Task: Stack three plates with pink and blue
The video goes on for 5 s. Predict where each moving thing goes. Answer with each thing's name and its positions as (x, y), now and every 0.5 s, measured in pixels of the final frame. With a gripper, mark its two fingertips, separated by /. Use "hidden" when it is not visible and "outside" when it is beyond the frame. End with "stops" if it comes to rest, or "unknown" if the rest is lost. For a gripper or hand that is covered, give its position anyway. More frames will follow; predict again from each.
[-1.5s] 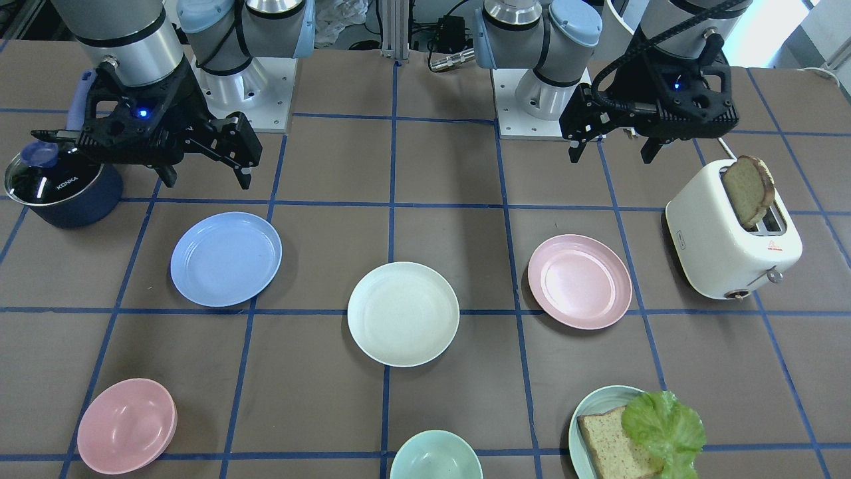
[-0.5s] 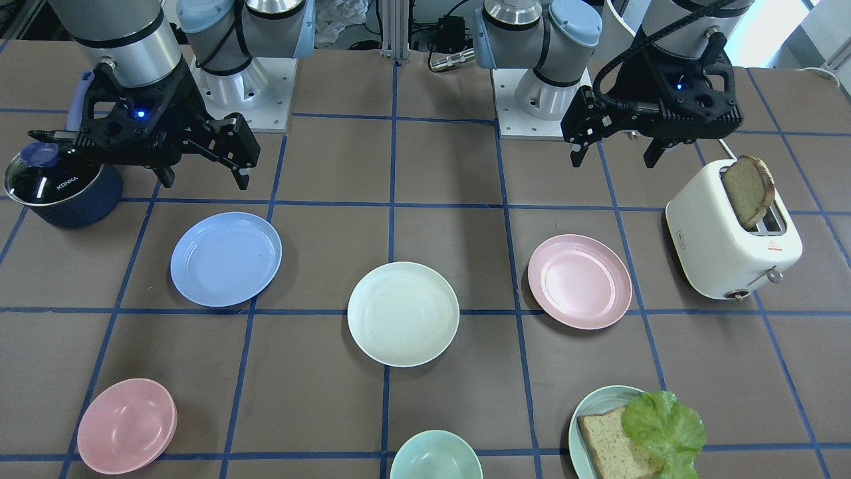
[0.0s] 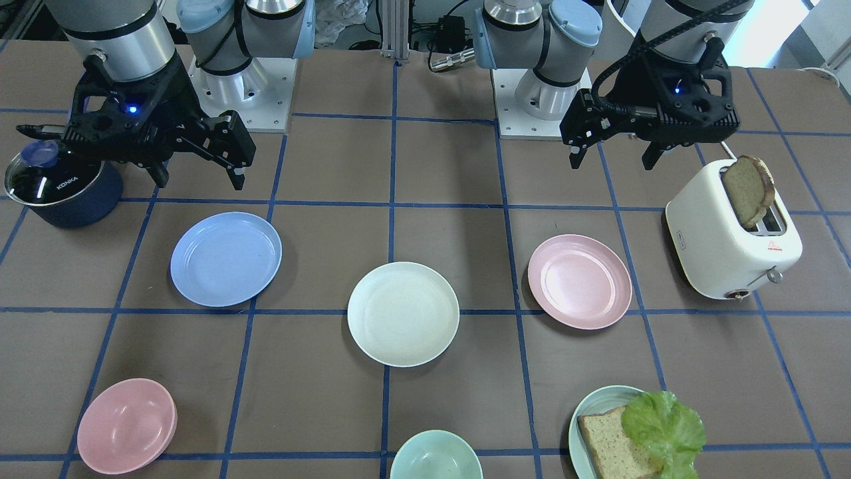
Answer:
robot's left gripper: (642, 165)/(576, 165) (634, 185)/(570, 185) (636, 187)/(571, 187) (634, 190)/(570, 190) (636, 192)/(571, 191) (644, 191)/(579, 192) (643, 199)/(578, 200) (640, 218)/(576, 219) (636, 232)/(573, 232) (626, 253)/(565, 253) (593, 258)/(540, 259)
robot's right gripper: (240, 186)/(171, 184) (246, 205)/(181, 202) (213, 235)/(153, 227) (201, 241)/(147, 235) (192, 244)/(141, 238) (188, 248)/(139, 245) (189, 248)/(141, 247) (191, 254)/(145, 253) stops

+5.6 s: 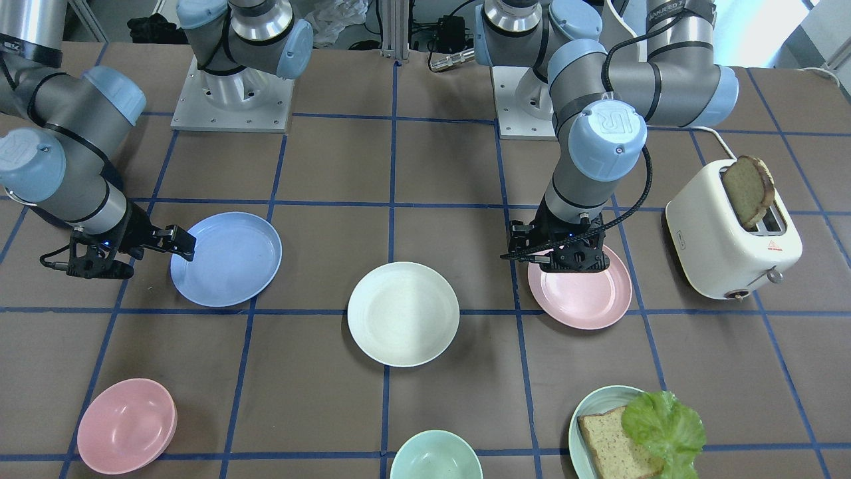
blue plate: (226, 258) (226, 258) (226, 258) (225, 260) (224, 264) (219, 268) (207, 274) (195, 279) stops
pink plate: (580, 281) (580, 281) (580, 281) (580, 281) (580, 281) (581, 281) (585, 283) (587, 285) (580, 291) (564, 296) (512, 302)
robot's left gripper: (563, 257)/(522, 257) (556, 258)/(522, 259) (549, 266)/(521, 266) (544, 281)/(518, 282) (541, 282)/(519, 283) (542, 281)/(526, 282) (536, 282)/(534, 282) (540, 284)/(538, 284) (536, 287)/(534, 287) (511, 290)/(509, 290) (464, 291)/(462, 291)
robot's right gripper: (192, 257)/(146, 255) (197, 256)/(152, 255) (198, 262)/(155, 260) (194, 264)/(165, 262) (184, 264)/(178, 264) (173, 268)/(170, 268) (155, 270)/(153, 269) (142, 272)/(140, 272) stops

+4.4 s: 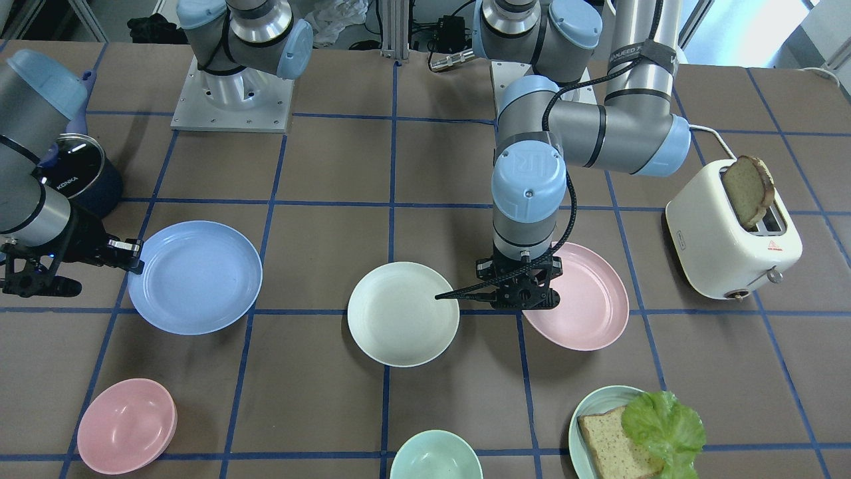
pink plate: (574, 295) (523, 301) (471, 306) (430, 309) (420, 304) (410, 299) (404, 299) (402, 303) (400, 308) stops
robot's left gripper: (518, 289)/(516, 290) (474, 290)/(472, 290) (419, 298)/(416, 298) (372, 302)/(370, 302) (358, 295)/(356, 295) (358, 290)/(356, 290) (353, 298)/(351, 298) (347, 307)/(345, 308) stops

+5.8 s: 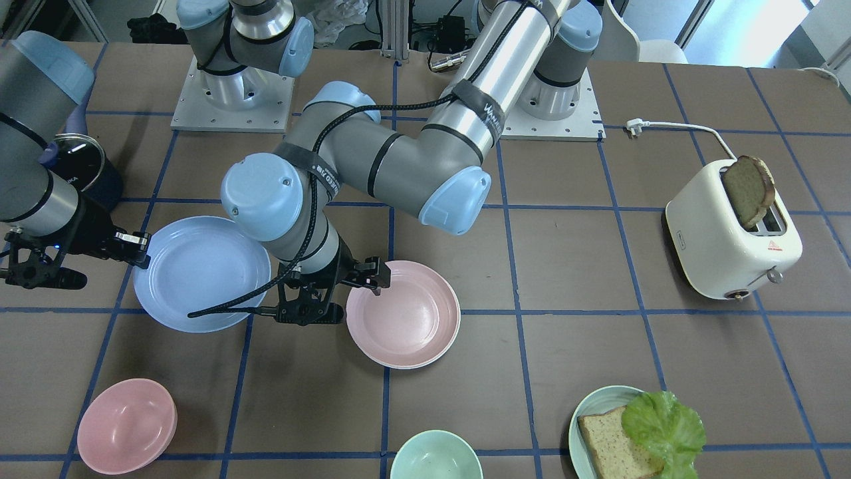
blue plate: (202, 273) (232, 274) (287, 284) (344, 295) (381, 303) (392, 308) (402, 312) stops
robot's left gripper: (377, 291)/(325, 292) (422, 269)/(360, 271) (492, 232)/(422, 234) (537, 199)/(466, 201) (560, 159)/(493, 163) (589, 126)/(522, 131) (588, 121)/(526, 125) (598, 124)/(532, 125) (578, 142)/(512, 136) (571, 147)/(505, 139) (574, 148)/(507, 141)
robot's right gripper: (148, 263)/(146, 263) (179, 261)/(176, 261) (238, 263)/(236, 263) (307, 275)/(304, 274) (332, 280)/(330, 280) (338, 283)/(335, 282) (353, 299)/(323, 293) (300, 300)/(240, 291) (251, 230)/(184, 227) (253, 187)/(188, 185) (256, 181)/(190, 181)

